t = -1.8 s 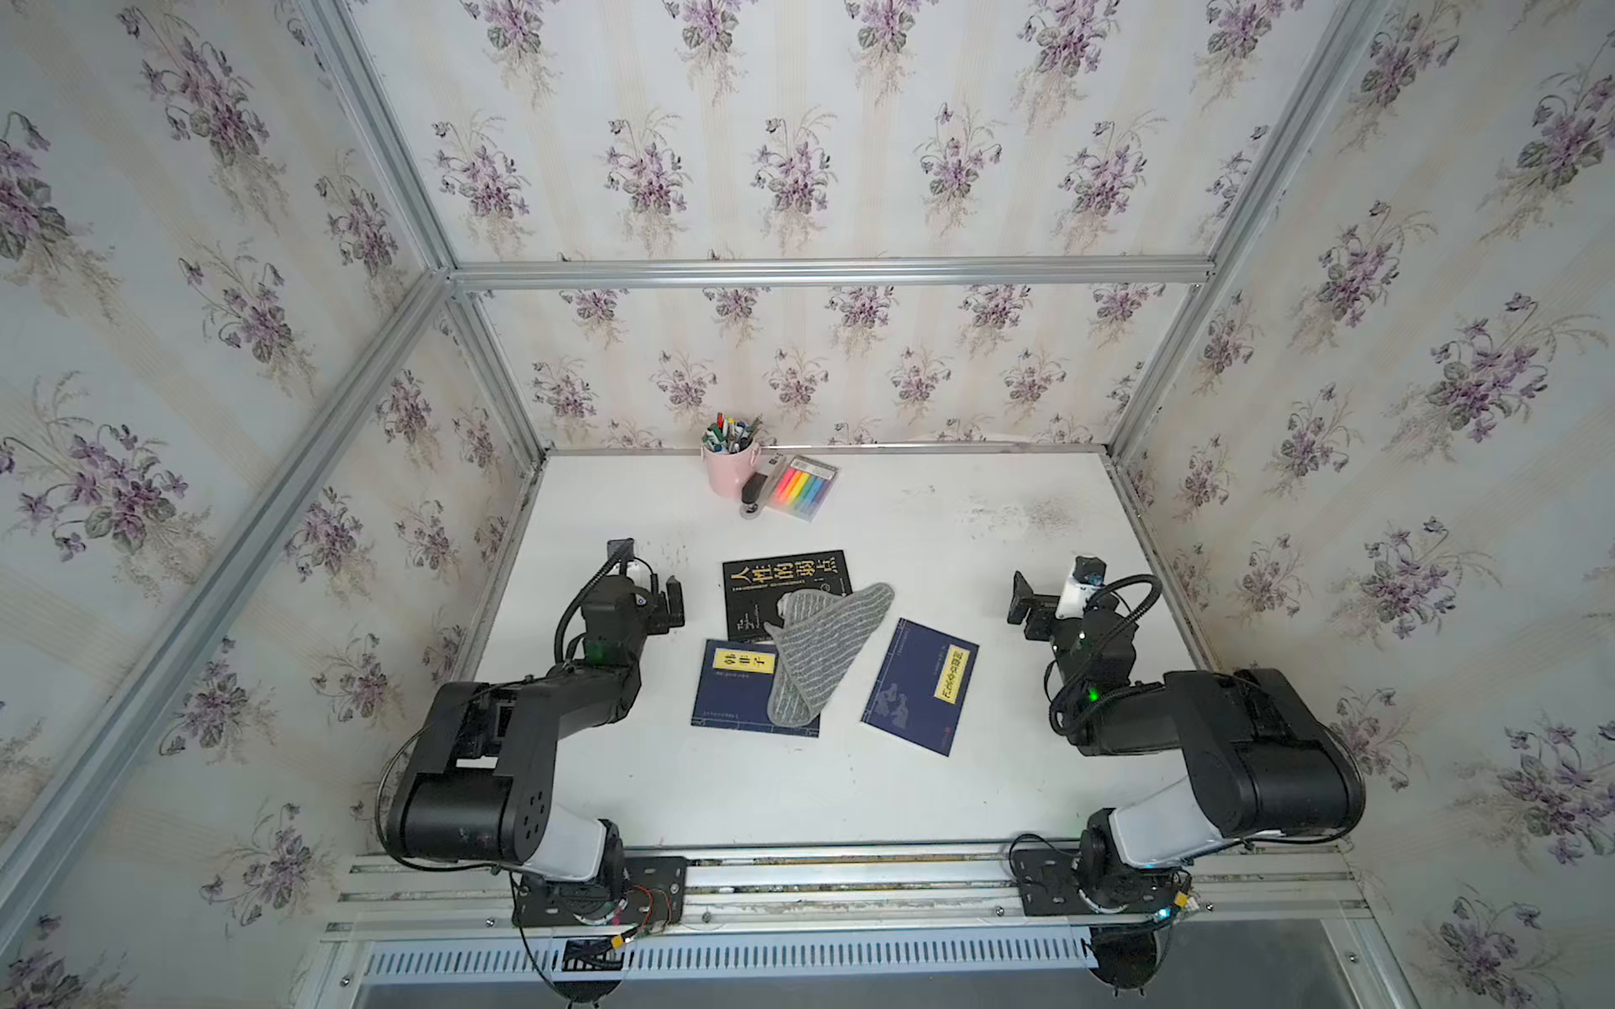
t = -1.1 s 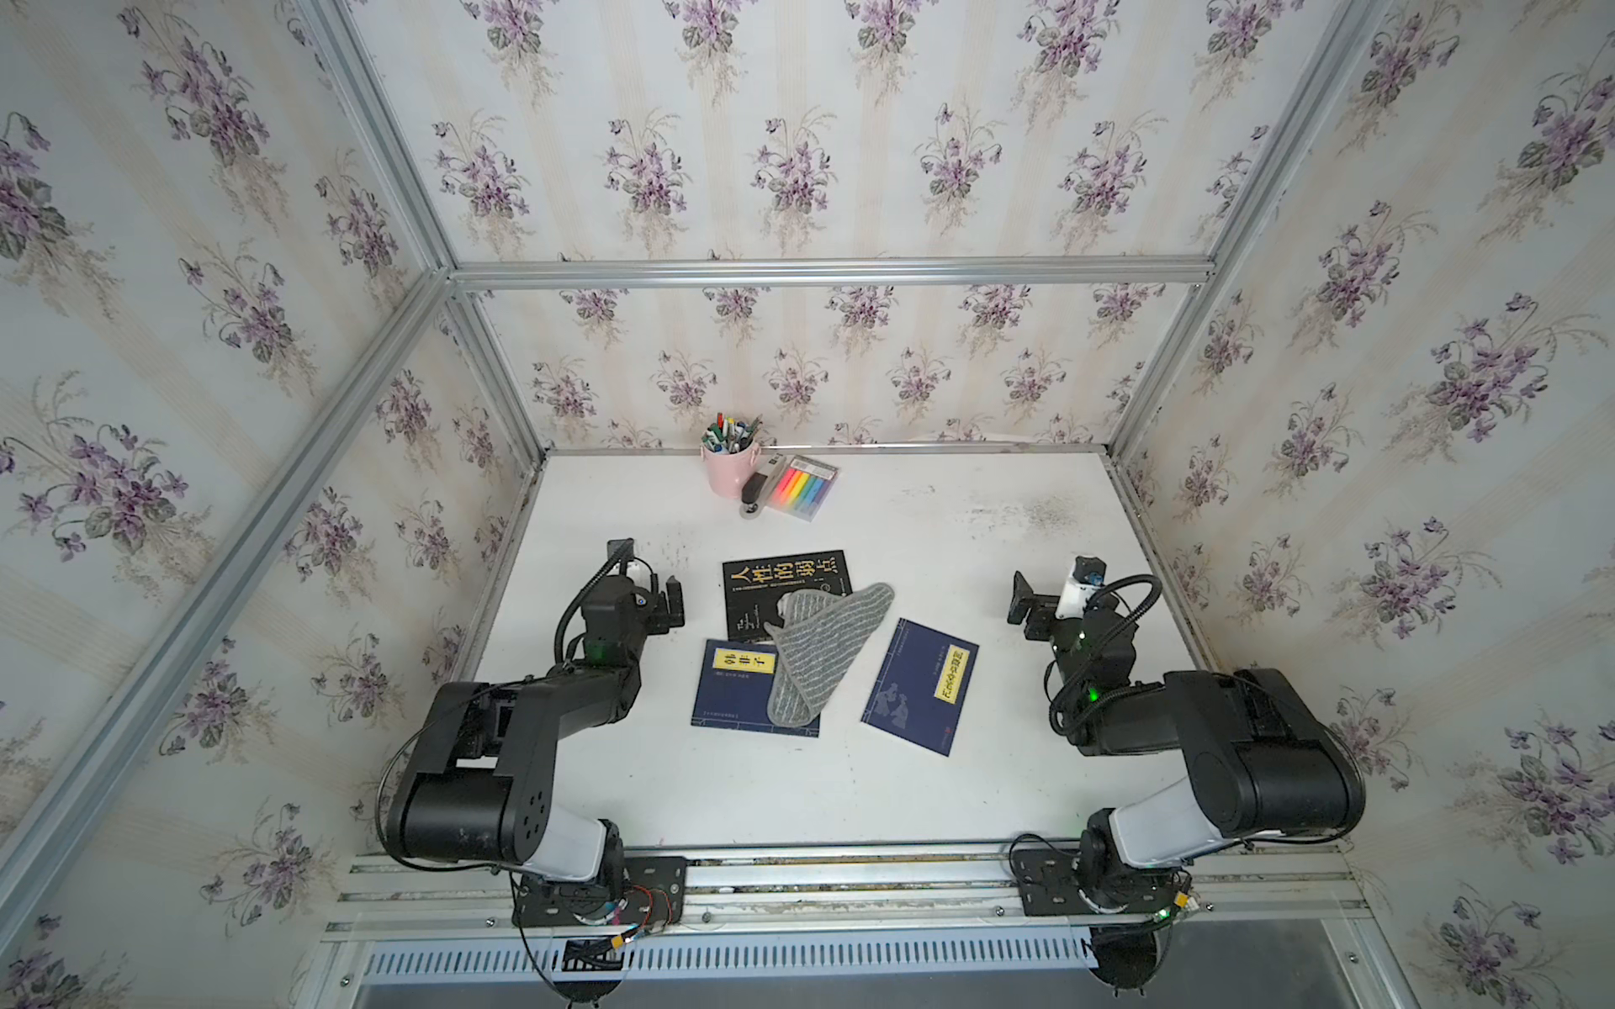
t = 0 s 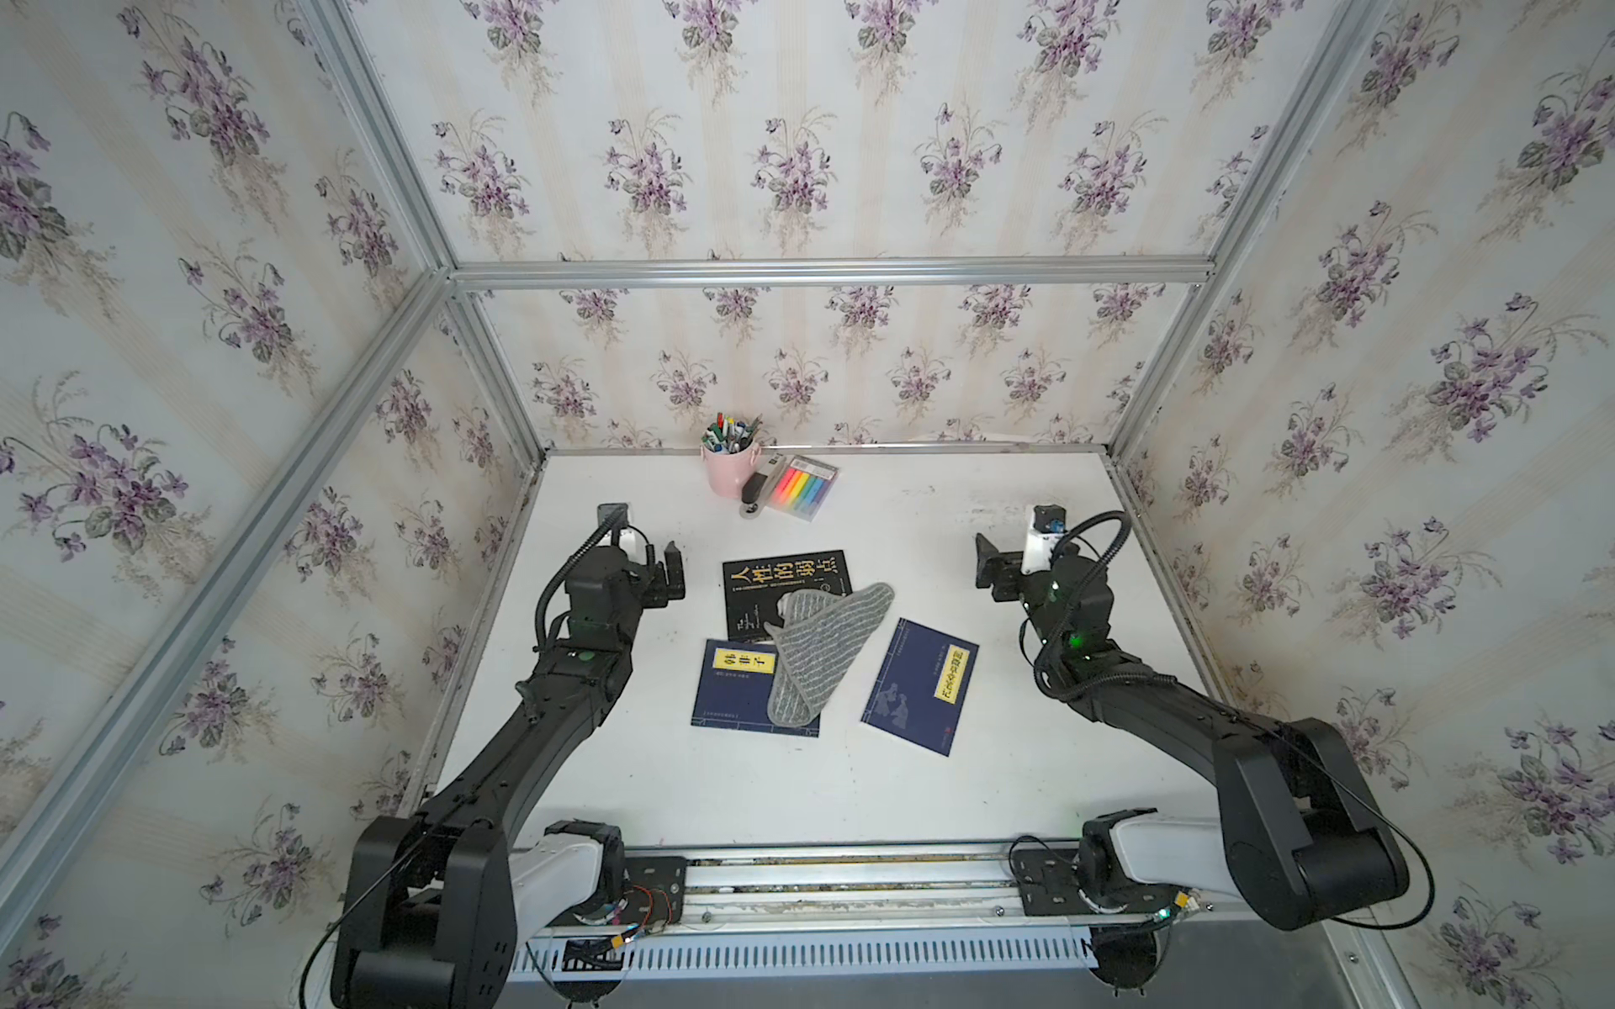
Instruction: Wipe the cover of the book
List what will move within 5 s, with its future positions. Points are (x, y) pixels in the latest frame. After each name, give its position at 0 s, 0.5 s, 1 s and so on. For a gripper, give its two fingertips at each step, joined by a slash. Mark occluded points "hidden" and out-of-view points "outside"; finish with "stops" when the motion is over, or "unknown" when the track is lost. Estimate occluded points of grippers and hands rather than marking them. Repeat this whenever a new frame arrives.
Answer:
grey striped cloth: (820, 646) (820, 646) (820, 646) (820, 646) (818, 644) (822, 641) (834, 626) (854, 599) (881, 590) (888, 595) (893, 607)
blue book with yellow label: (760, 686) (760, 686) (760, 686) (760, 686) (760, 686) (760, 686) (760, 686) (760, 686) (760, 686) (786, 680) (814, 673)
robot's left gripper: (605, 548)/(672, 545) (653, 571)/(719, 577) (661, 610)/(726, 608) (663, 625)/(727, 620) (663, 626)/(727, 621) (665, 633)/(728, 627) (664, 665)/(726, 657) (676, 694)/(735, 685) (687, 707)/(744, 695) (721, 710)/(766, 698) (775, 693)/(812, 684)
robot's right gripper: (979, 535)/(1036, 531) (852, 590)/(898, 567) (803, 661)/(843, 634) (790, 654)/(831, 632) (801, 653)/(838, 635) (812, 644)/(826, 638) (828, 616)/(829, 616) (851, 581)/(852, 580) (884, 575)/(885, 575) (896, 580)/(897, 580) (891, 586)/(893, 586)

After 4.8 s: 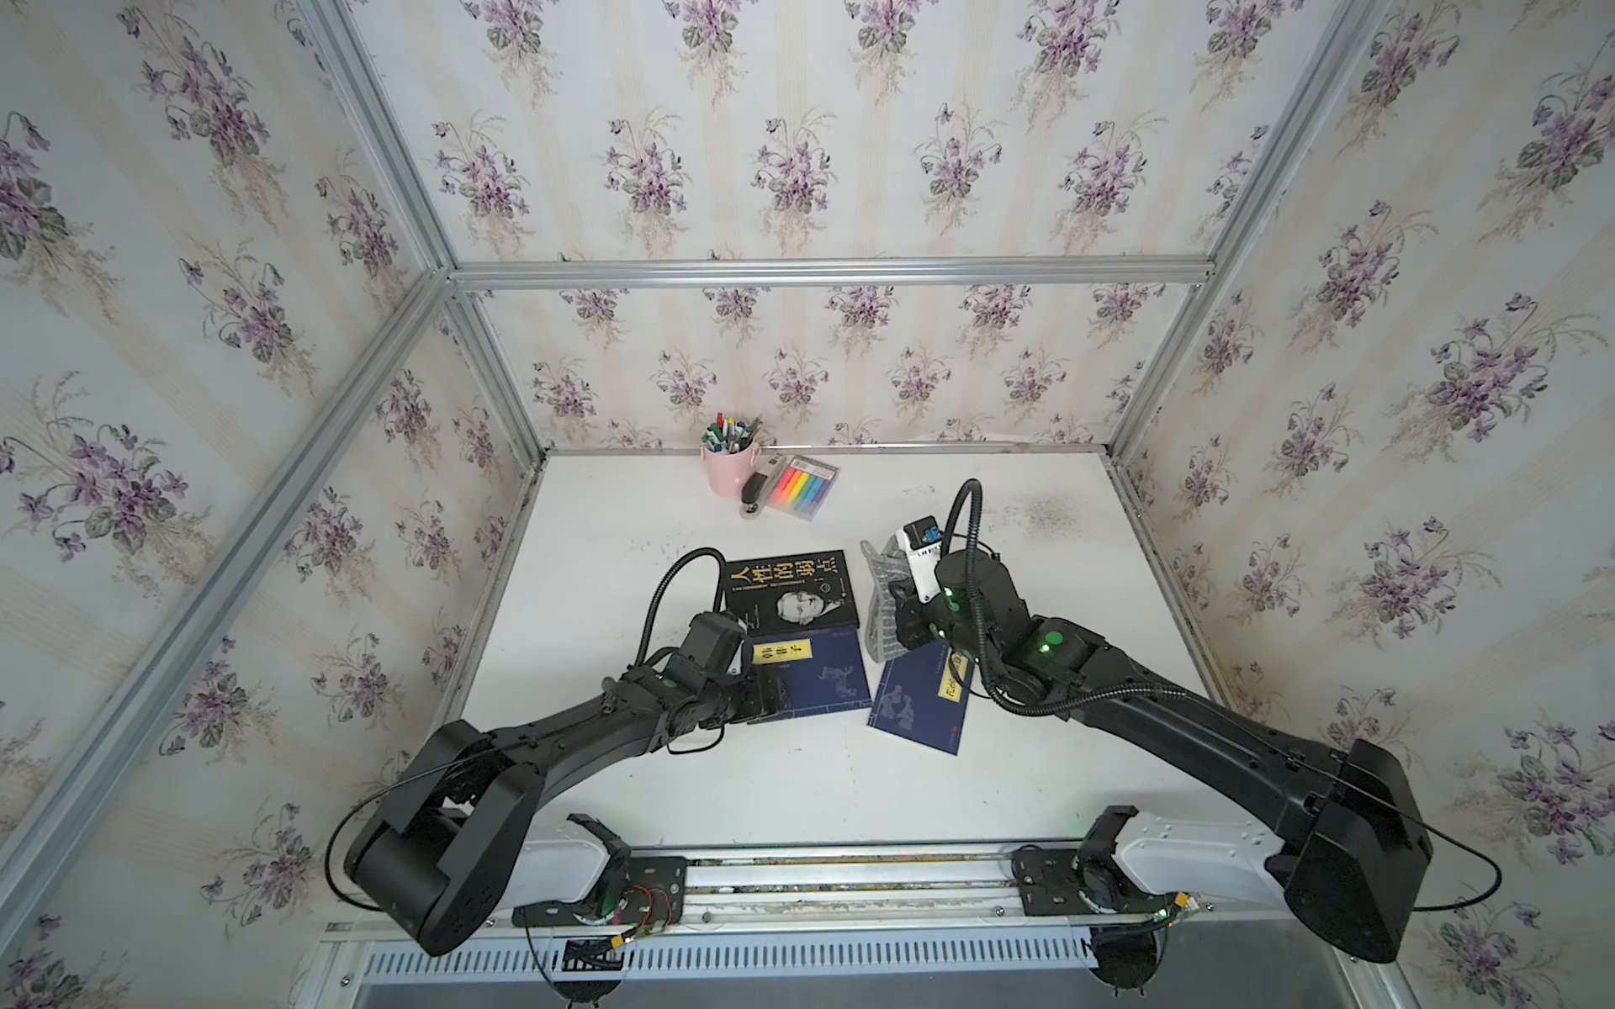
grey striped cloth: (891, 598) (895, 620) (896, 642) (885, 662) (875, 676) (863, 663) (832, 654) (870, 657) (861, 658) (818, 655) (827, 653)
blue book with yellow label: (802, 676) (832, 669) (855, 663) stops
blue book with yellow label: (924, 686) (943, 682) (959, 679) stops
robot's left gripper: (748, 703)/(789, 693) (793, 690)/(821, 684) (805, 646)/(809, 646) (809, 646)/(809, 646) (814, 642)/(815, 642) (811, 642)/(812, 642) (797, 647)/(798, 647) stops
robot's right gripper: (893, 584)/(894, 583) (891, 594)/(892, 594) (894, 627)/(895, 627) (874, 634)/(875, 633) (886, 663)/(887, 663) (886, 652)/(887, 652) (838, 648)/(839, 648) (905, 651)/(906, 650) (864, 654)/(866, 654) (844, 659)/(845, 659) (851, 657)/(852, 657)

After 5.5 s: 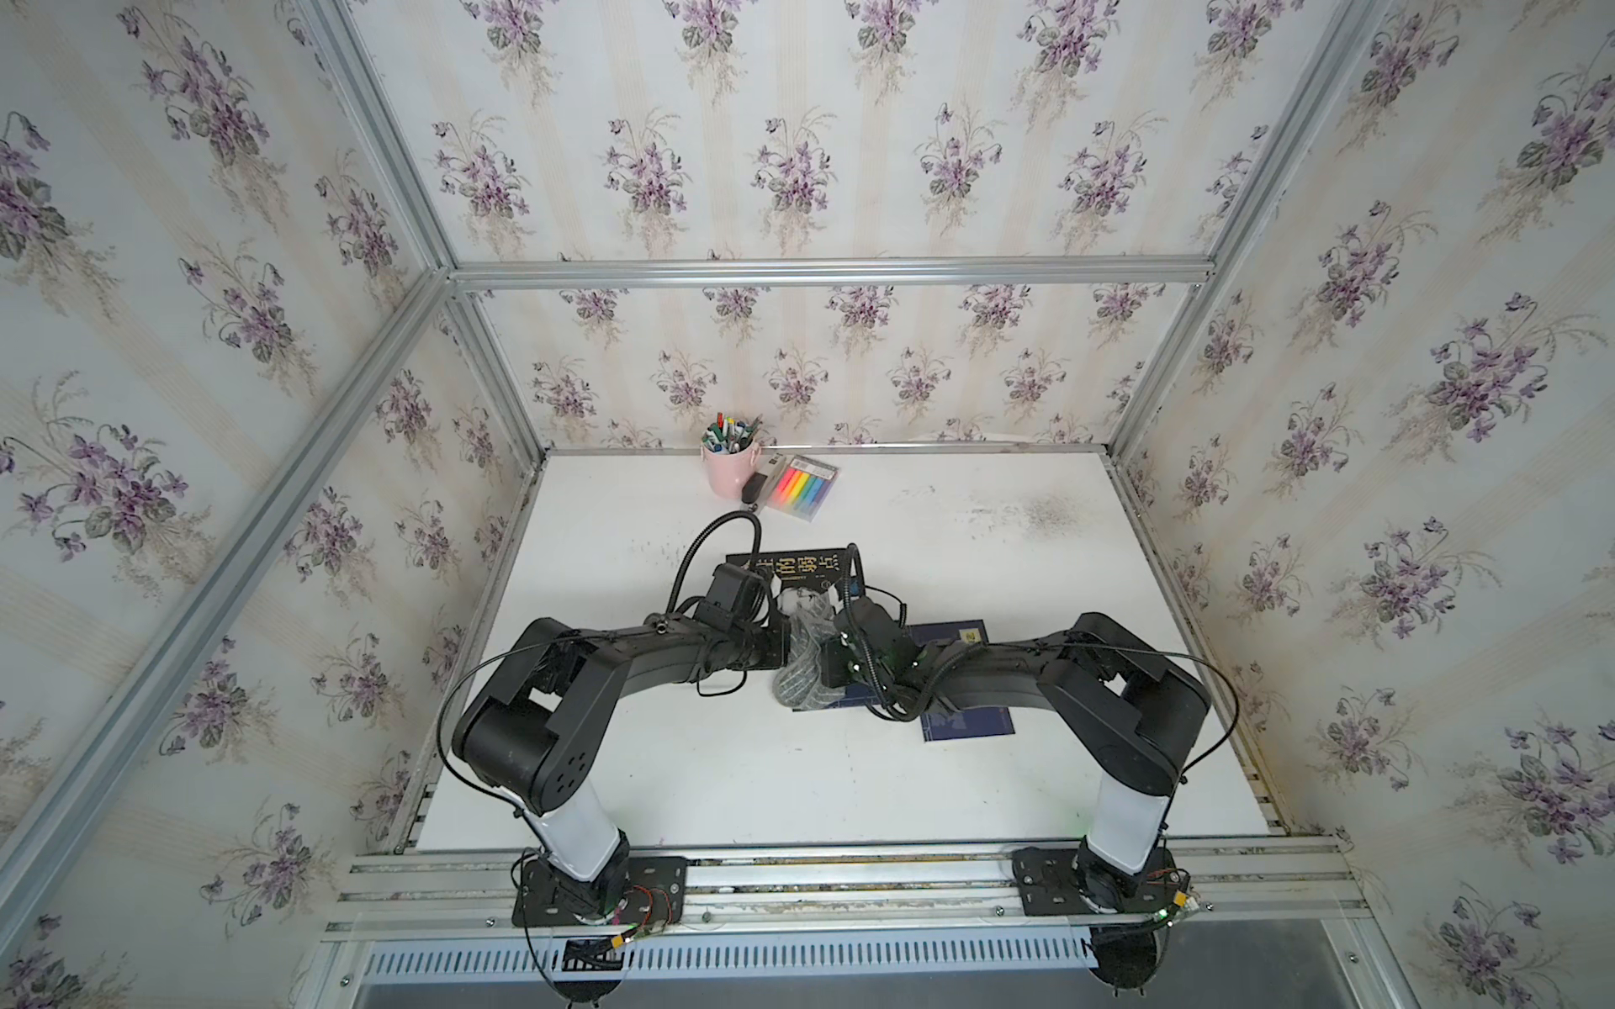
grey striped cloth: (810, 651) (835, 649) (863, 646) (842, 644) (809, 641) (824, 644) (871, 654) (917, 666) (961, 679) (906, 665) (872, 675)
blue book with yellow label: (855, 663) (852, 660) (849, 657) (846, 655) (843, 654) (861, 658) (907, 669) (918, 673) (921, 676) (869, 671) (811, 688)
blue book with yellow label: (959, 679) (960, 679) (961, 679) (961, 679) (961, 679) (973, 682) (1003, 692) (1009, 694) (1009, 694) (956, 675) (903, 677)
robot's right gripper: (829, 655)/(830, 655) (891, 659)/(892, 659) (890, 644)/(891, 644) (833, 644)/(834, 644) (803, 642)/(804, 642) (828, 645)/(829, 645) (886, 647)/(887, 647) (923, 634)/(925, 633) (985, 673)/(986, 673) (927, 657)/(928, 657) (854, 673)/(856, 673)

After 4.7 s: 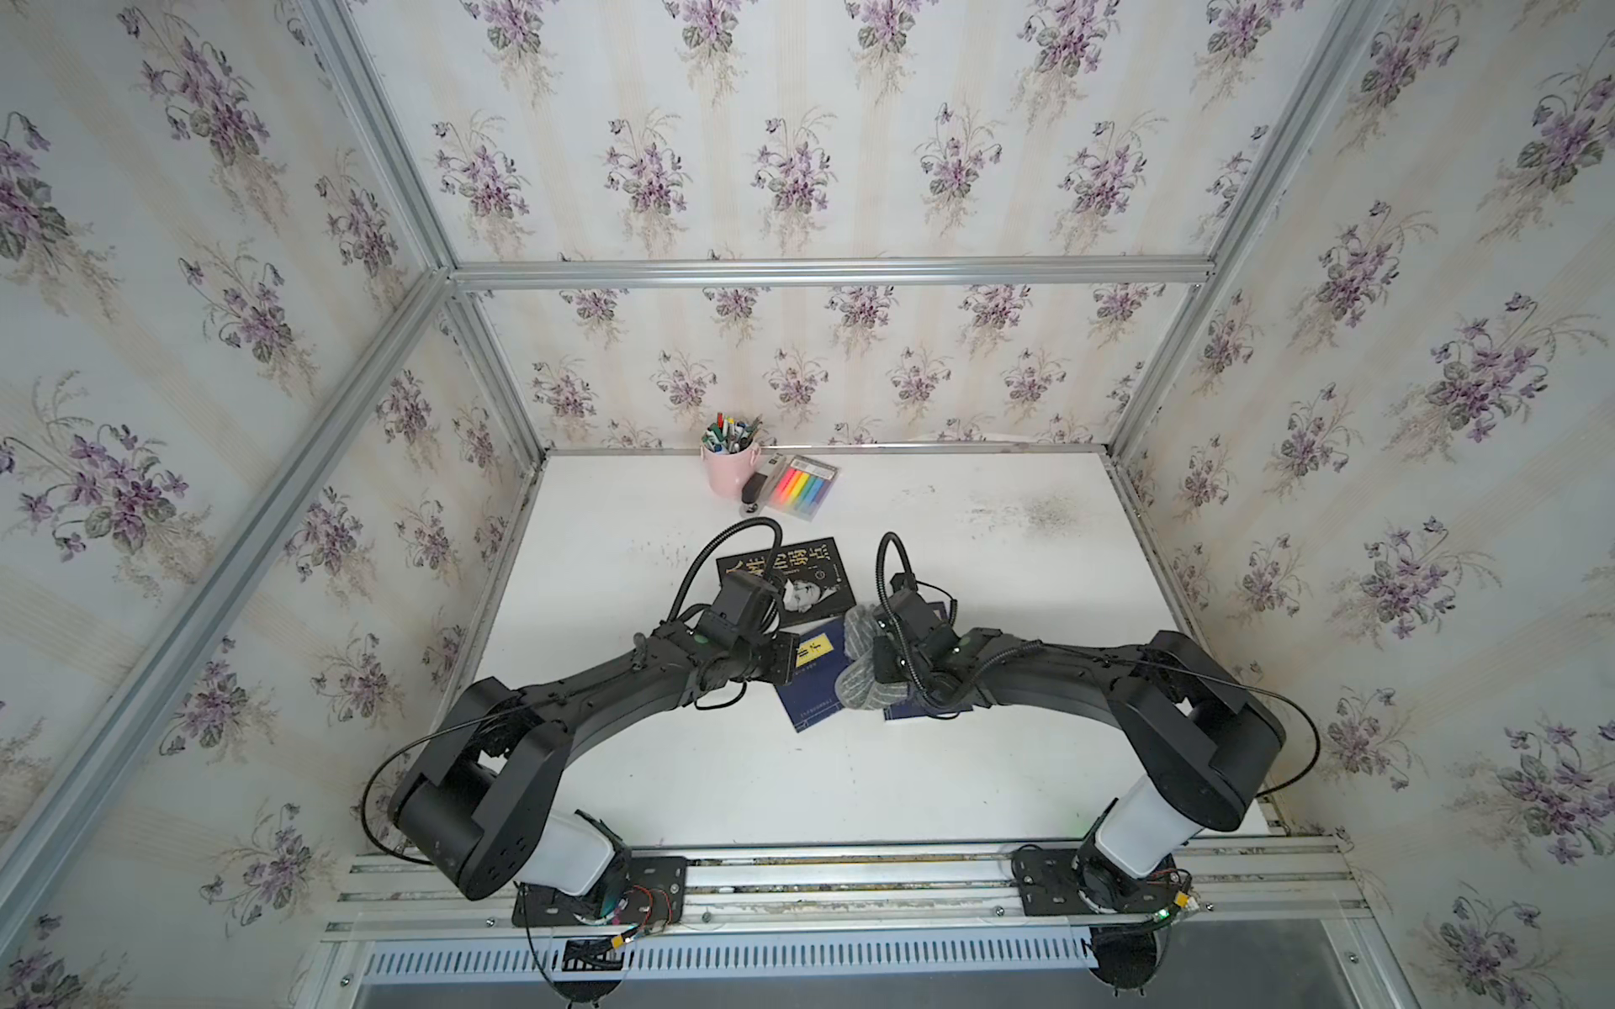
grey striped cloth: (871, 658) (873, 686) (911, 679) stops
blue book with yellow label: (835, 668) (795, 701) (795, 701) (795, 701) (795, 701) (791, 702) (770, 711) (757, 722) stops
blue book with yellow label: (921, 663) (891, 686) stops
robot's left gripper: (795, 657)/(795, 657) (797, 670)/(797, 670) (810, 676)/(810, 676) (807, 654)/(831, 661) (821, 669)/(859, 682) (829, 663)/(869, 675) (797, 672)/(837, 686) (764, 674)/(807, 687) (758, 735)/(769, 739) (767, 788)/(772, 789) (735, 795)/(742, 797)
robot's right gripper: (890, 659)/(891, 659) (883, 672)/(885, 672) (926, 664)/(927, 664) (928, 671)/(929, 671) (928, 674)/(929, 674) (927, 676)/(929, 676) (927, 674)/(928, 674) stops

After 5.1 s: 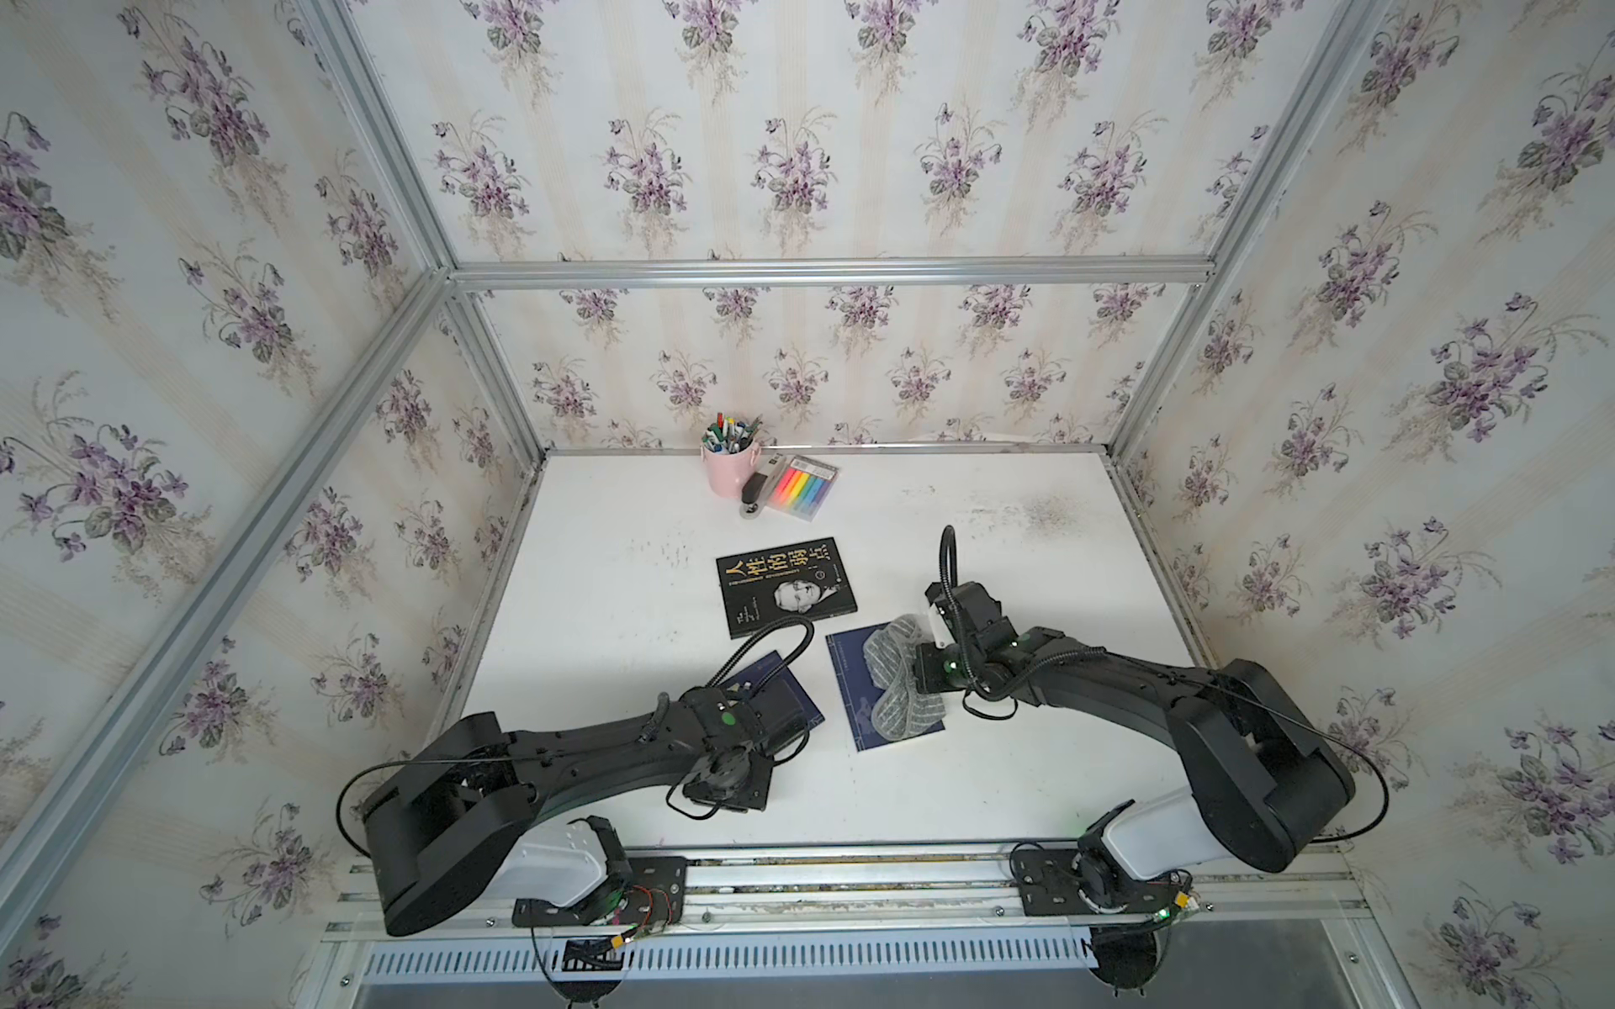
blue book with yellow label: (747, 721) (745, 708) (744, 701) (745, 701) stops
robot's left gripper: (731, 797)/(738, 798) (696, 751)/(704, 750) (698, 709)/(708, 707) (705, 751)/(714, 749) (705, 757)/(716, 755) (706, 757)/(717, 754) (706, 755)/(718, 753) (708, 757)/(713, 756) (723, 750)/(723, 750) (727, 758)/(727, 758) (703, 738)/(712, 737)

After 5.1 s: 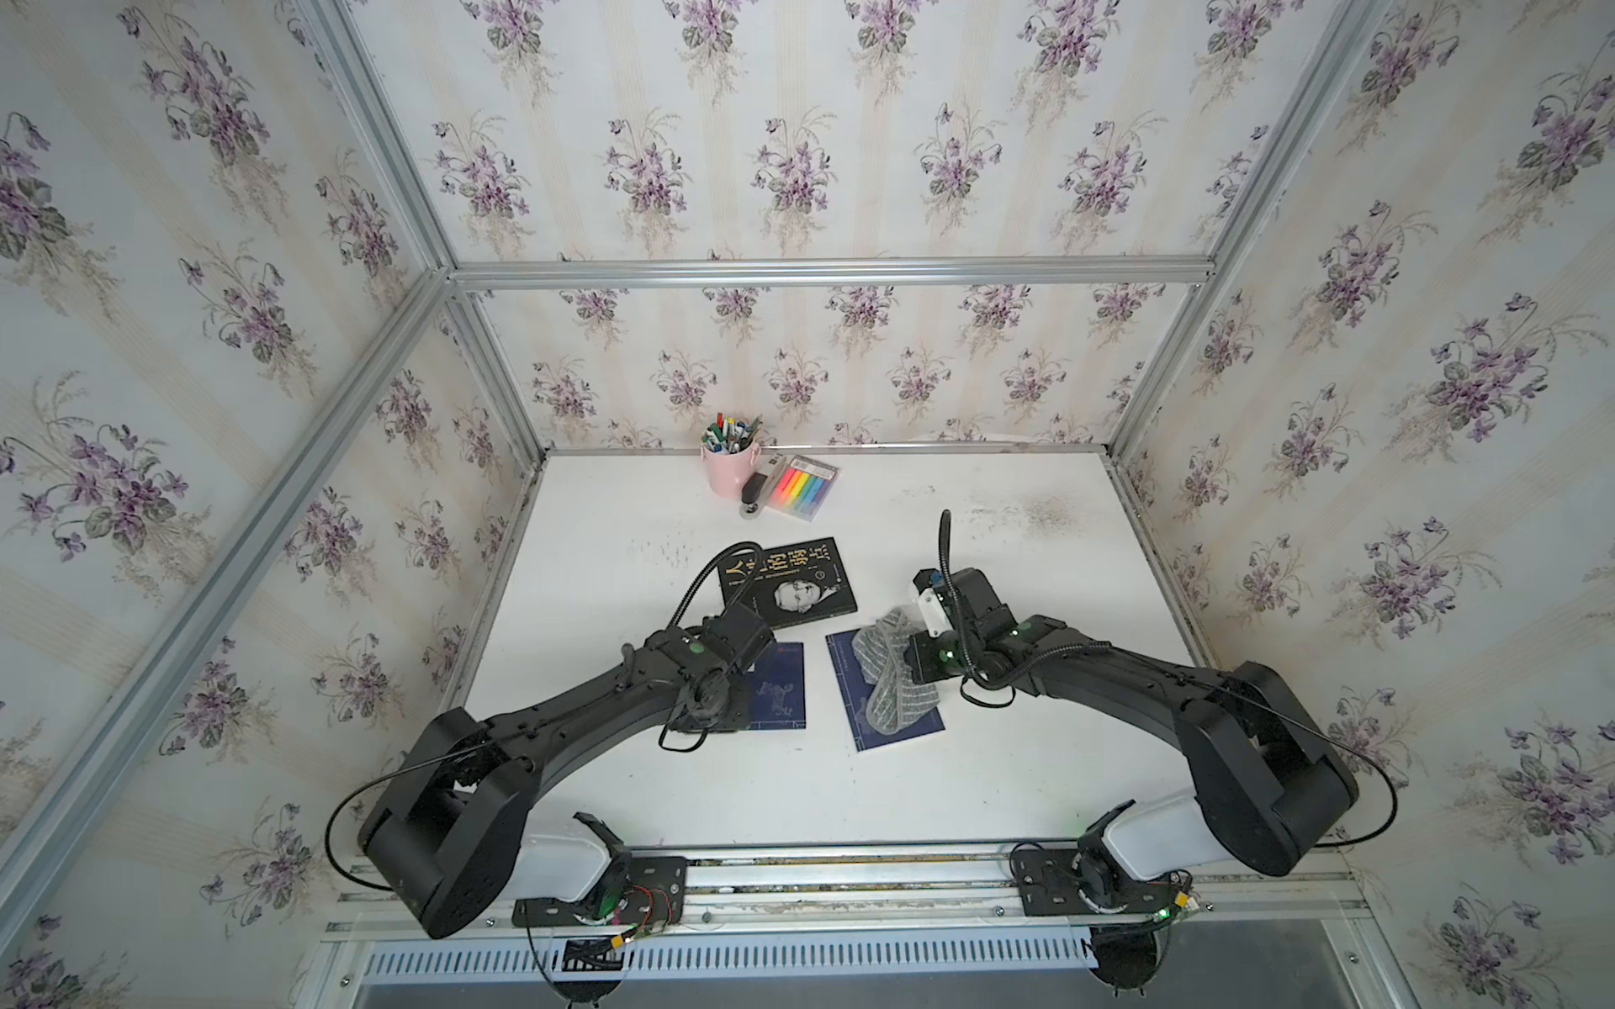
grey striped cloth: (896, 668) (891, 676) (886, 684) (878, 684) (876, 684) (878, 676) (873, 653) (877, 655) (887, 684) (871, 651) (871, 638)
blue book with yellow label: (886, 684) (886, 684) (888, 684) (888, 686) (888, 686) (888, 686) (888, 686) (892, 697) (905, 732) (888, 697) (881, 684)
robot's left gripper: (710, 718)/(727, 718) (787, 657)/(818, 662) (835, 647)/(854, 651) (848, 642)/(858, 644) (849, 642)/(859, 643) (849, 642)/(859, 644) (849, 642)/(858, 644) (848, 642)/(856, 643) (841, 649)/(848, 650) (825, 698)/(831, 700) (860, 718)/(861, 719)
robot's right gripper: (907, 656)/(908, 655) (898, 660)/(899, 660) (900, 673)/(900, 672) (888, 673)/(912, 669) (873, 682)/(912, 671) (880, 677)/(893, 674) (875, 654)/(878, 654) (881, 658)/(883, 657) (896, 690)/(899, 689) (878, 650)/(880, 650) (870, 643)/(873, 643)

